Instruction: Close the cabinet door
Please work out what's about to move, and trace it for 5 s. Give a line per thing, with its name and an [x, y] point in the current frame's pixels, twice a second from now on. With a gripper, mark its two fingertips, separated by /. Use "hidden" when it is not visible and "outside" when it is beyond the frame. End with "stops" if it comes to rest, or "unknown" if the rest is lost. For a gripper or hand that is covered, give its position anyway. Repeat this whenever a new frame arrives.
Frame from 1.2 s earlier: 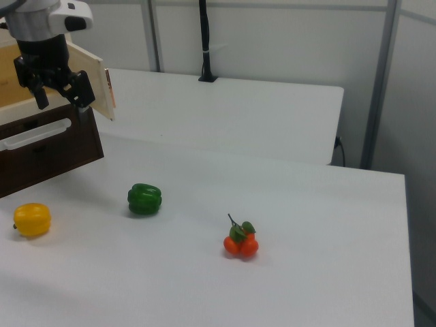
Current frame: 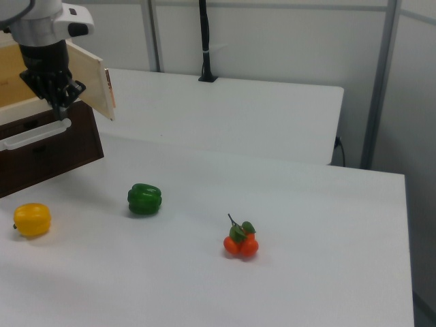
cream cabinet door: [88, 77] [88, 77] [88, 77] [86, 77] [80, 79] [74, 80] [63, 81] [49, 82] [38, 79] [27, 75] [24, 73]
gripper: [63, 119]/[62, 118] [95, 84]/[95, 84] [131, 67]/[131, 67] [126, 72]/[126, 72] [114, 74]/[114, 73] [98, 83]/[98, 82] [79, 89]/[79, 88] [54, 87]/[54, 87] [26, 85]/[26, 85] outside outside

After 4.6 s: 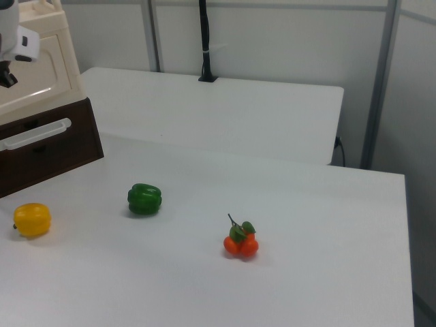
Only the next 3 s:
gripper: outside outside outside outside [26, 133]/outside [51, 130]/[23, 116] [62, 121]/[27, 110]

